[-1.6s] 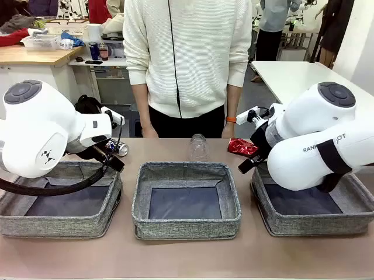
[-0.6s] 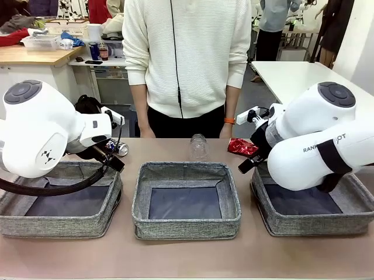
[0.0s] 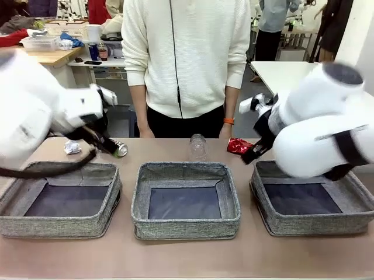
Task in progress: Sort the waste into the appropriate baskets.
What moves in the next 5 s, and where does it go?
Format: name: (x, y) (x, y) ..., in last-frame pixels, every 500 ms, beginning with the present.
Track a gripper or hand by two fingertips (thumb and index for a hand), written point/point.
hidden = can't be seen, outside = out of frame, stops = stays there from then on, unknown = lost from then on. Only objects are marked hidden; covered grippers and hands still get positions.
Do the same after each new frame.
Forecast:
hand on the left: (154, 145)/(149, 152) (154, 145)/(149, 152) (154, 145)/(150, 152) (154, 145)/(149, 152) (153, 145)/(149, 152) (154, 145)/(149, 152) (155, 143)/(150, 150) (149, 132)/(143, 139) (139, 112)/(127, 120) (139, 119)/(119, 132) (139, 119)/(119, 131)
robot's left gripper: (119, 162)/(99, 150) (81, 121)/(55, 107) (96, 124)/(77, 114) outside/(32, 95) outside outside outside outside stops
robot's right gripper: (262, 153)/(242, 165) (292, 108)/(263, 128) (289, 114)/(260, 130) (319, 114)/(295, 95) outside outside outside stops

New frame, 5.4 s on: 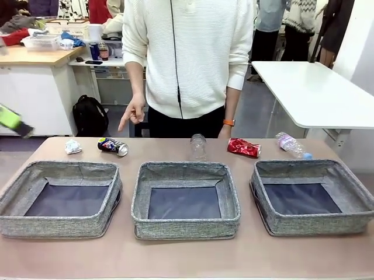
robot's left gripper: (7, 124)/(24, 134) (71, 140)/(78, 122) (77, 142)/(84, 120) (95, 137)/(103, 118) (97, 139)/(107, 125) (100, 140)/(109, 126) (104, 148)/(114, 136) (107, 152)/(115, 140) (109, 154)/(112, 148) (111, 152)/(112, 151) (109, 155)/(112, 151)

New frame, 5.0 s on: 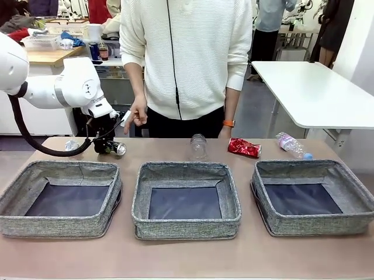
black Pepsi can: (110, 147) (96, 141) (82, 135) (68, 129) (70, 124) (82, 114) (125, 105) (144, 96) (136, 61) (154, 21) (179, 23)
hand on the left: (143, 121)/(125, 134) (140, 128)/(126, 139) (136, 135)/(127, 145) (133, 142)/(128, 150) (133, 143)/(128, 150) (137, 144)/(132, 151) (144, 145)/(139, 152) (147, 145)/(142, 152) (150, 145)/(145, 152) stops
hand on the right: (218, 146)/(221, 153) (214, 145)/(218, 153) (210, 144)/(214, 152) (206, 143)/(210, 151) (206, 143)/(210, 151) (209, 145)/(212, 152) (215, 145)/(218, 153) (217, 146)/(220, 153) (219, 146)/(223, 154) stops
robot's left gripper: (109, 155)/(112, 151) (107, 151)/(109, 147) (70, 137)/(76, 133) (62, 142)/(69, 137) (65, 139)/(72, 135) (73, 128)/(78, 123) (126, 123)/(121, 121) (175, 102)/(159, 102) (142, 92)/(122, 90) (161, 36)/(142, 38) (188, 43)/(169, 45)

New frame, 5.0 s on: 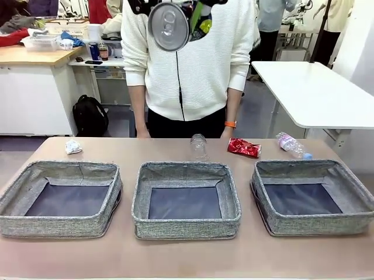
black Pepsi can: (179, 23) (179, 32) (180, 34) (180, 34) (180, 34) (180, 34) (180, 34) (141, 55) (82, 111) (51, 168) (52, 180)
hand on the left: (150, 145)/(146, 152) (150, 145)/(146, 152) (151, 145)/(146, 152) (154, 143)/(149, 150) (151, 94)/(156, 100) (121, 123)/(103, 135) (114, 134)/(90, 147) stops
robot's left gripper: (188, 43)/(169, 45) (186, 52)/(168, 54) (189, 54)/(170, 55) (189, 54)/(170, 55) (189, 54)/(170, 55) (189, 54)/(170, 55) (189, 54)/(170, 55) (171, 61)/(154, 60) (89, 113)/(74, 111) (64, 173)/(50, 175) (62, 184)/(49, 188)

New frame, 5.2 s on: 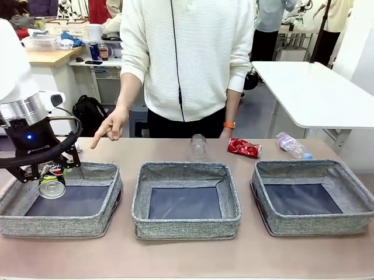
black Pepsi can: (53, 181) (73, 197) (78, 202) stops
hand on the left: (115, 135)/(92, 148) (115, 135)/(92, 148) (120, 131)/(105, 143) (125, 134)/(115, 145) (129, 140)/(123, 149) (133, 143)/(129, 151) (138, 143)/(134, 151) (153, 145)/(148, 152) stops
hand on the right: (219, 147)/(223, 155) (219, 147)/(222, 154) (218, 146)/(221, 154) (213, 146)/(216, 153) (206, 145)/(210, 152) (205, 145)/(209, 152) (208, 145)/(212, 153) (217, 146)/(220, 153) (233, 131)/(238, 137) (250, 120)/(262, 126) (262, 118)/(281, 125)
robot's left gripper: (62, 183)/(49, 187) (71, 178)/(45, 186) (77, 167)/(39, 179) (108, 137)/(74, 153) (93, 92)/(84, 119) outside outside stops

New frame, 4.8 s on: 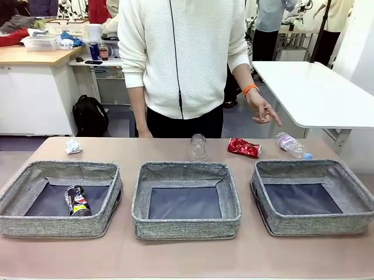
robot's right gripper: outside outside (353, 112)/(330, 97) (328, 128)/(306, 123) (322, 132)/(301, 129) (311, 136)/(290, 135) (307, 139)/(288, 141) (304, 143)/(285, 145) (296, 148)/(287, 149) (293, 148)/(291, 148) (294, 146)/(290, 146)

